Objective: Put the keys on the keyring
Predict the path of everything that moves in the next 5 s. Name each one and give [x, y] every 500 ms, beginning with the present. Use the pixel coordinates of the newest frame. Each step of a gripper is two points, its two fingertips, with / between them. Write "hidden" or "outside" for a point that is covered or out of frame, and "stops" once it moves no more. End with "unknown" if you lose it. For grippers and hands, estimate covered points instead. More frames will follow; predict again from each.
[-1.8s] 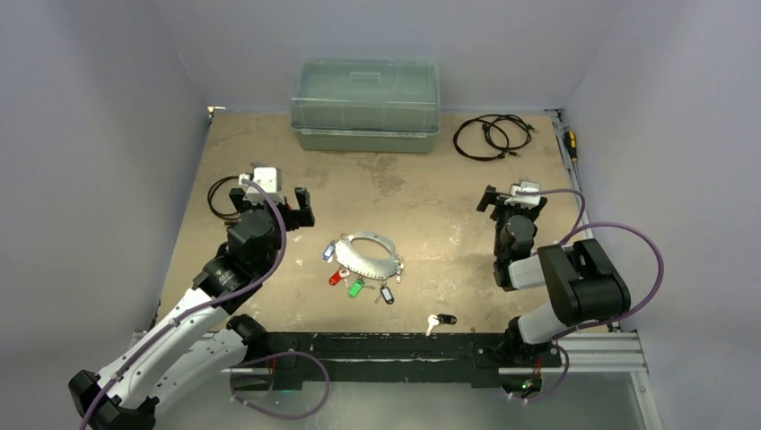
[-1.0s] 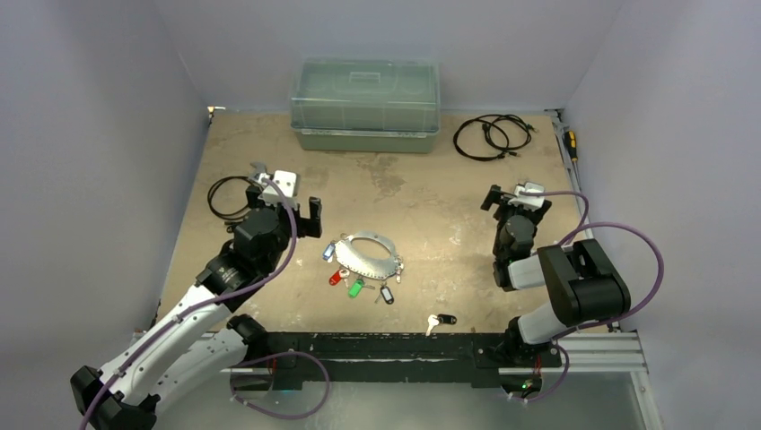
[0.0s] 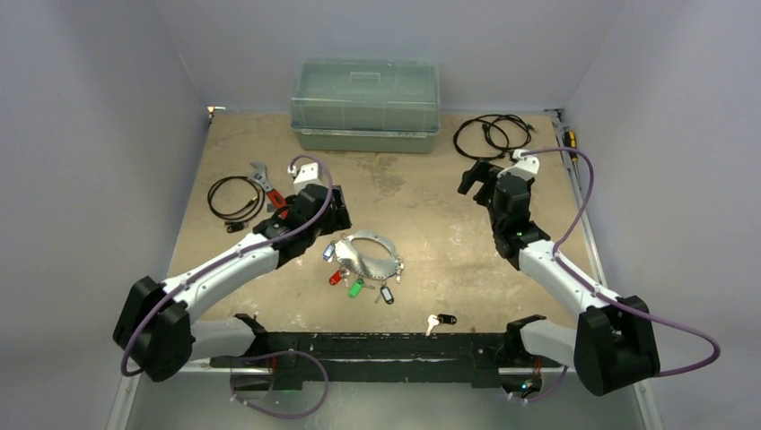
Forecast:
large metal keyring with tagged keys: [365, 260] [365, 260] [365, 260] [365, 260] [366, 261] [366, 261] [364, 256] [358, 246] [360, 242] [373, 254] [373, 263]
robot's left gripper: [316, 218]/[345, 213] [336, 219]/[350, 214] [337, 229]/[347, 226] [338, 233]/[346, 230] [345, 232]/[348, 231] [344, 231]/[345, 231] [343, 220]/[344, 220] [342, 212]/[343, 212] [346, 205]/[347, 206] [362, 226]/[363, 227] [366, 236]/[367, 237]
robot's right gripper: [466, 173]/[498, 183] [456, 177]/[486, 185] [453, 179]/[483, 186] [451, 179]/[482, 186] [449, 183]/[479, 190] [449, 184]/[479, 190] [444, 182]/[474, 186] [425, 189]/[449, 180] [403, 219]/[408, 198] [393, 243]/[390, 227] [373, 242]/[372, 232]

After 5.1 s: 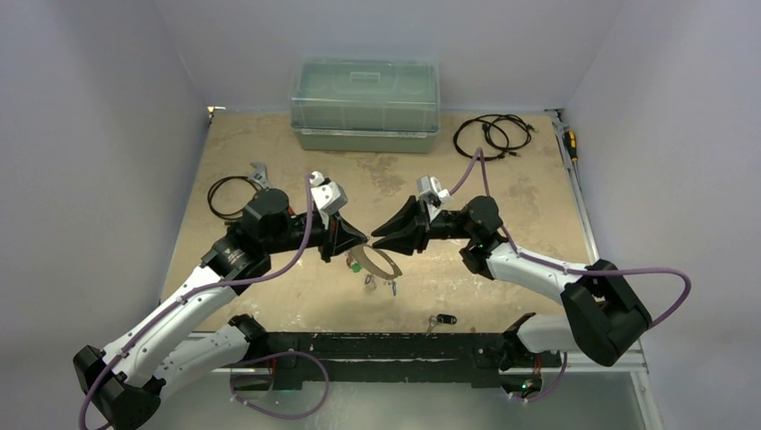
robot's left gripper: [366, 237]/[367, 238] [367, 239]/[367, 240] [367, 242]/[367, 243] [366, 241]/[368, 246] [349, 222]/[359, 249] [348, 237]/[353, 255] [352, 237]/[357, 251] [358, 234]/[361, 244] [361, 238]/[363, 243] [362, 243]/[362, 245] [358, 238]/[358, 240]
robot's right gripper: [373, 243]/[372, 234] [368, 243]/[367, 237] [365, 243]/[365, 241] [365, 247]/[365, 247] [367, 247]/[367, 247] [367, 239]/[367, 239] [367, 236]/[367, 236] [366, 237]/[366, 237] [363, 239]/[363, 239] [362, 244]/[362, 244] [359, 238]/[359, 235]

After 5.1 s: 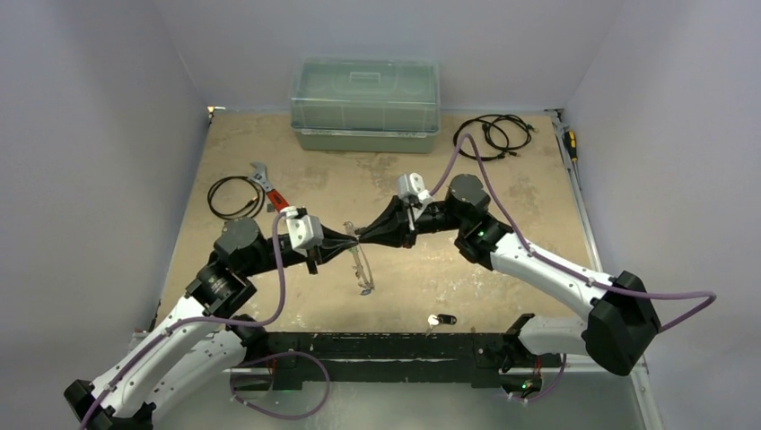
large metal keyring with tagged keys: [360, 260] [366, 266] [361, 264] [366, 269] [368, 274] [365, 278] [360, 270] [360, 265] [361, 262] [369, 259] [368, 260]
robot's left gripper: [357, 239]/[358, 241] [358, 244]/[359, 245] [356, 240]/[357, 242] [356, 246]/[357, 247] [359, 251]/[359, 252] [360, 252]/[360, 254] [345, 223]/[354, 253] [347, 232]/[354, 252] [342, 227]/[348, 241] [351, 230]/[354, 238] [351, 230]/[353, 235]
robot's right gripper: [359, 239]/[358, 236] [365, 252]/[363, 244] [371, 239]/[370, 225] [370, 252]/[366, 234] [364, 252]/[361, 243] [360, 251]/[360, 251] [357, 248]/[357, 248] [353, 227]/[353, 227] [354, 228]/[354, 228] [353, 235]/[353, 234] [352, 235]/[352, 235]

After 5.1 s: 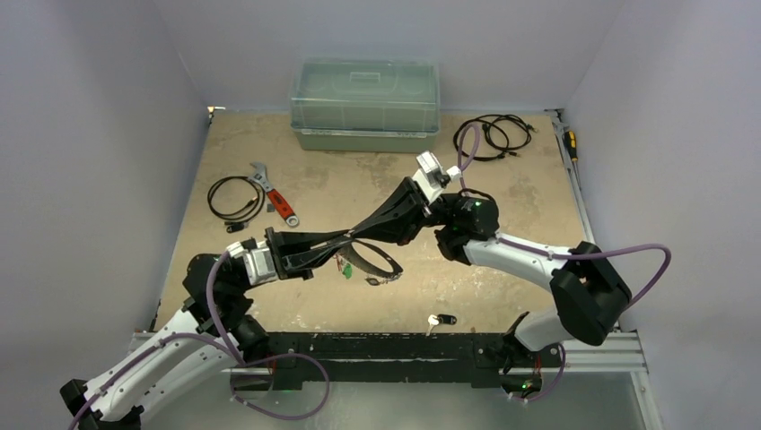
large metal keyring with tagged keys: [367, 260] [365, 268] [367, 279] [362, 291] [364, 283] [381, 275] [386, 280] [394, 274] [395, 278] [392, 280] [389, 284]
robot's left gripper: [351, 230]/[353, 235] [355, 239]/[356, 244] [360, 248]/[360, 252] [375, 208]/[376, 212] [340, 199]/[353, 232] [359, 218]/[361, 259] [372, 233]/[368, 267] [377, 256]/[376, 260] [378, 262]/[377, 266] stops
robot's right gripper: [351, 236]/[351, 236] [355, 248]/[354, 247] [357, 259]/[357, 259] [355, 268]/[355, 268] [357, 266]/[357, 266] [376, 252]/[376, 252] [384, 253]/[384, 253] [385, 252]/[384, 252] [381, 253]/[381, 253] [381, 256]/[381, 256] [379, 262]/[379, 262]

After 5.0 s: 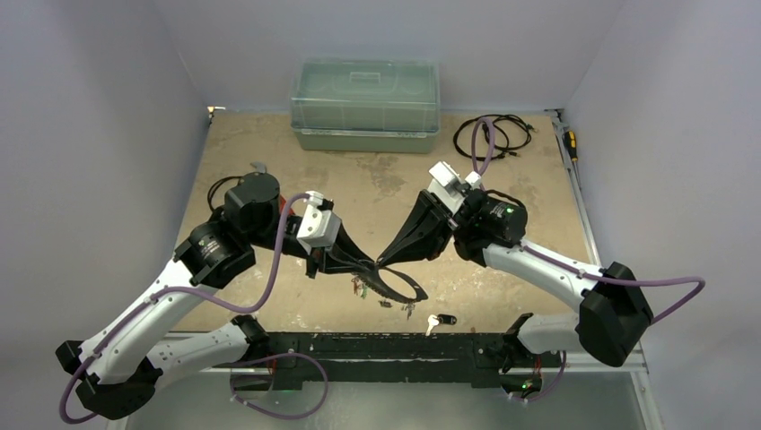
large metal keyring with tagged keys: [389, 284] [387, 285] [385, 286] [381, 282] [381, 284] [373, 265] [361, 264] [360, 266] [360, 268] [361, 266] [365, 260]
robot's left gripper: [374, 265]/[373, 268] [370, 266]/[369, 270] [369, 267]/[368, 271] [365, 263]/[364, 267] [363, 263]/[363, 266] [352, 245]/[353, 250] [338, 220]/[345, 246] [347, 218]/[354, 260] [359, 232]/[361, 251] [352, 236]/[354, 250] [357, 229]/[360, 251]
robot's right gripper: [379, 262]/[379, 262] [375, 267]/[375, 267] [371, 269]/[371, 269] [369, 267]/[369, 267] [362, 268]/[362, 268] [350, 251]/[350, 251] [346, 239]/[346, 239] [340, 238]/[340, 237] [342, 245]/[342, 245] [345, 243]/[345, 243] [345, 239]/[345, 239]

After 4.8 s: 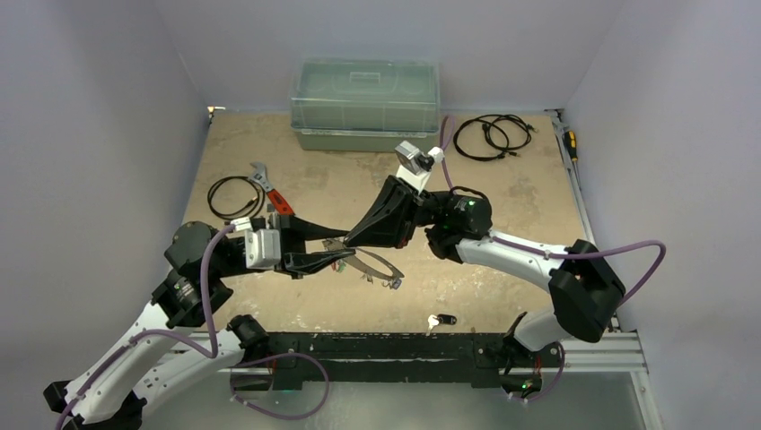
robot's left gripper: [354, 233]/[356, 248] [358, 237]/[359, 243] [357, 236]/[358, 240] [358, 237]/[358, 241] [365, 242]/[365, 245] [361, 231]/[363, 233] [358, 238]/[359, 240] stops
robot's right gripper: [345, 240]/[345, 240] [345, 237]/[345, 237] [348, 233]/[347, 231] [366, 223]/[356, 211] [390, 231]/[380, 214] [413, 190]/[426, 183] [420, 279]/[435, 277] [428, 324]/[442, 323] [439, 323]/[449, 324] [436, 317]/[442, 319] [436, 313]/[436, 313]

